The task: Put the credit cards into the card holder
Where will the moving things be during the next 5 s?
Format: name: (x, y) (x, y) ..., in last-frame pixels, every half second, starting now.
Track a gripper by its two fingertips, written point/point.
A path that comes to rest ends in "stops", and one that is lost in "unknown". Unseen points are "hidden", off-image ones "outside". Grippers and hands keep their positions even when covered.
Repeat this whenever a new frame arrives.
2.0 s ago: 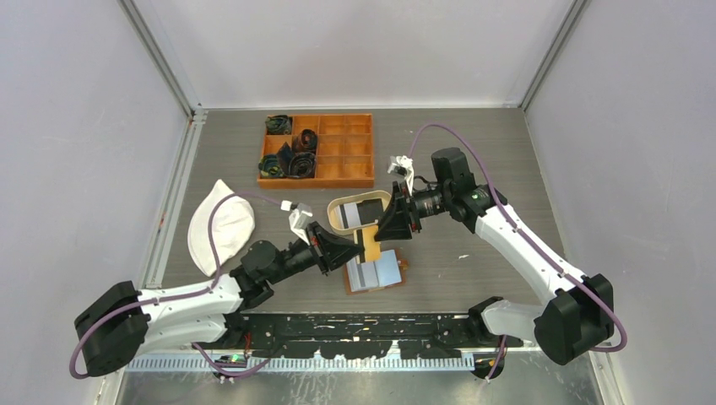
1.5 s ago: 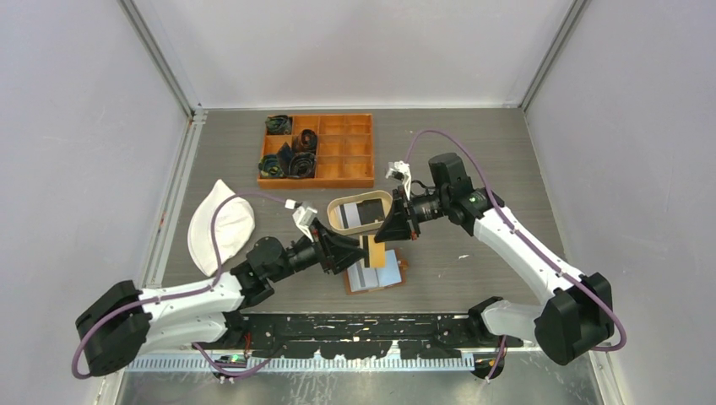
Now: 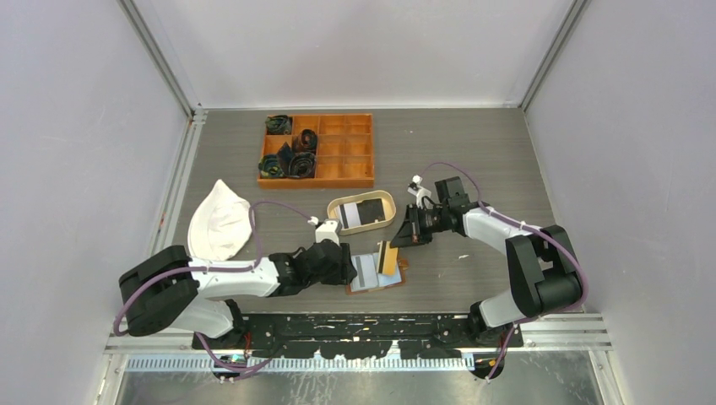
orange credit card with black stripe: (387, 258) (385, 262) (380, 266) (381, 271) (375, 274) (375, 274) (375, 275) (374, 275) (377, 276) stops
robot's right gripper: (391, 245)/(391, 245) (388, 249)/(388, 249) (385, 253)/(385, 253) (387, 259)/(387, 259) (380, 261)/(380, 261) (379, 261)/(379, 261) (381, 263)/(381, 263) (379, 263)/(379, 263) (379, 264)/(379, 264) (386, 268)/(386, 268) (385, 266)/(385, 266)

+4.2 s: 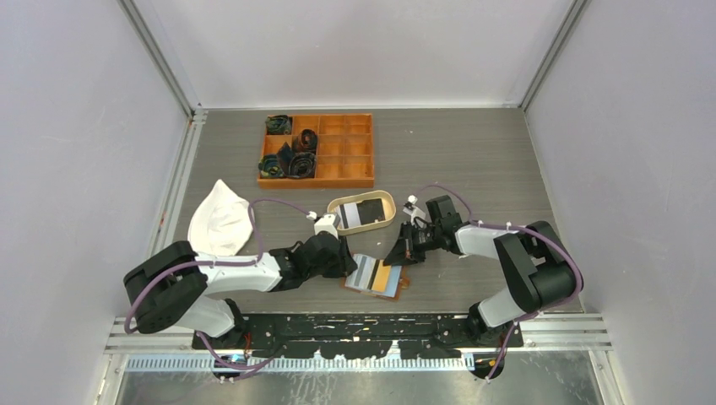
robot's left gripper: (346, 265)/(356, 265) (348, 265)/(357, 265) (348, 264)/(358, 264) (348, 264)/(358, 264) (348, 264)/(358, 265) (337, 272)/(358, 275) (352, 267)/(380, 279) (355, 264)/(386, 279) (354, 265)/(384, 278) (356, 266)/(374, 274) (352, 269)/(375, 279)
robot's right gripper: (384, 264)/(384, 264) (385, 268)/(386, 268) (386, 265)/(386, 265) (383, 265)/(383, 265) (379, 262)/(379, 262) (378, 260)/(380, 261) (378, 260)/(380, 261) (377, 259)/(379, 261) (377, 259)/(379, 261) (375, 257)/(381, 260) (385, 242)/(392, 244)

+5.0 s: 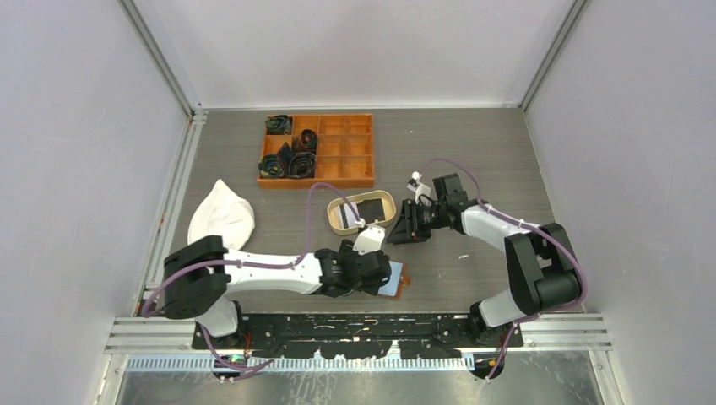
brown leather card holder: (376, 276) (376, 276) (374, 273) (374, 270) (374, 270) (374, 269) (378, 270) (375, 271) (370, 270) (364, 269) (364, 267)
robot's left gripper: (352, 269)/(375, 279) (334, 273)/(361, 284) (326, 277)/(351, 283) (334, 278)/(354, 278) (336, 278)/(354, 277) (342, 276)/(358, 274) (351, 275)/(362, 275) (352, 272)/(363, 272) (345, 268)/(357, 268) (322, 274)/(335, 275) (311, 273)/(321, 273)
robot's right gripper: (387, 241)/(393, 242) (393, 267)/(393, 266) (397, 282)/(397, 281) (397, 267)/(397, 264) (402, 267)/(405, 249) (401, 264)/(401, 261) (399, 266)/(399, 264) (391, 259)/(392, 258) (378, 257)/(378, 256) (361, 248)/(362, 247) (333, 267)/(338, 259)

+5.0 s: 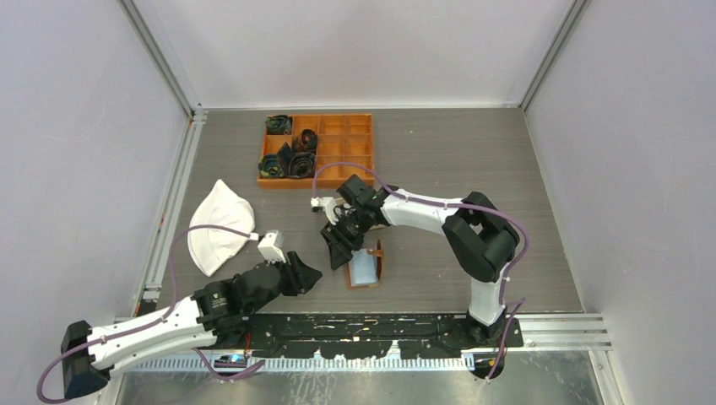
robot's left gripper: (310, 273)/(320, 273) (315, 279)/(326, 279) (325, 277)/(337, 277) (331, 274)/(343, 274) (328, 266)/(346, 266) (339, 263)/(352, 270) (347, 268)/(349, 268) (350, 270)/(352, 271) (349, 272)/(351, 272) (347, 273)/(350, 273) (329, 276)/(339, 279)
robot's right gripper: (333, 266)/(339, 257) (388, 221)/(392, 212) (393, 258)/(394, 256) (367, 261)/(372, 258) (364, 262)/(372, 258) (363, 262)/(370, 259) (362, 262)/(370, 259) (357, 261)/(369, 258) (357, 259)/(366, 257) (360, 259)/(363, 259) (370, 251)/(374, 249)

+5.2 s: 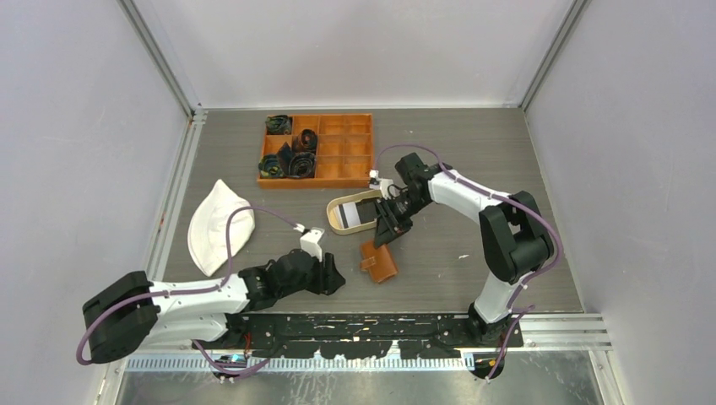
brown leather card holder: (378, 261) (374, 250) (375, 245) (377, 245) (378, 245) (397, 240) (429, 231) (439, 237) (430, 250) (419, 258) (398, 271)
robot's left gripper: (332, 275)/(344, 279) (349, 265)/(363, 275) (356, 252)/(365, 259) (356, 248)/(361, 251) (355, 247)/(356, 247) (341, 248)/(350, 254) (333, 254)/(345, 262) (333, 258)/(345, 266) (333, 259)/(344, 266) (349, 271)/(358, 276) (350, 267)/(359, 271)
robot's right gripper: (375, 247)/(379, 245) (375, 231)/(378, 232) (375, 227)/(378, 228) (375, 226)/(378, 228) (376, 227)/(378, 228) (388, 230)/(392, 229) (426, 220)/(431, 214) (432, 227)/(435, 220) (415, 241)/(424, 230) (436, 242)/(438, 240) (392, 261)/(393, 260)

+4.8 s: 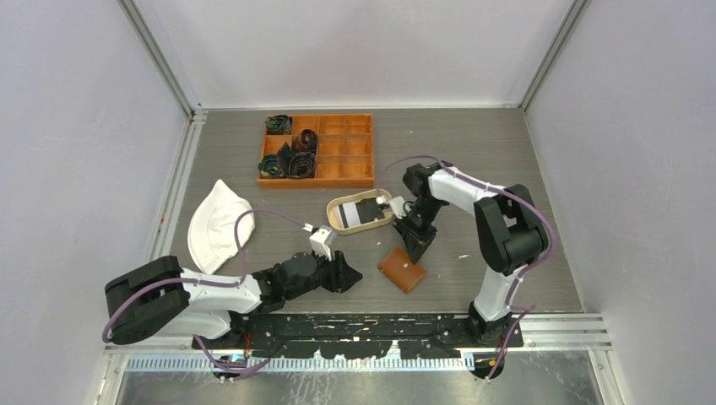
brown leather card holder: (402, 270) (389, 274) (380, 277) (370, 275) (345, 265) (341, 262) (341, 264) (343, 265) (344, 266) (351, 261) (356, 258)
robot's left gripper: (352, 270)/(362, 274) (339, 266)/(348, 269) (347, 285)/(351, 285) (333, 273)/(339, 273) (312, 274)/(321, 274) (318, 279)/(334, 279) (319, 272)/(333, 273) (323, 268)/(337, 269) (330, 264)/(345, 265) (334, 264)/(347, 265) (340, 262)/(352, 263)
robot's right gripper: (413, 262)/(414, 261) (382, 255)/(385, 252) (415, 270)/(415, 270) (395, 285)/(395, 285) (363, 272)/(362, 269) (376, 277)/(369, 254) (359, 269)/(351, 249) (358, 268)/(355, 263) (360, 264)/(359, 262) (366, 255)/(365, 252) (368, 241)/(368, 227)

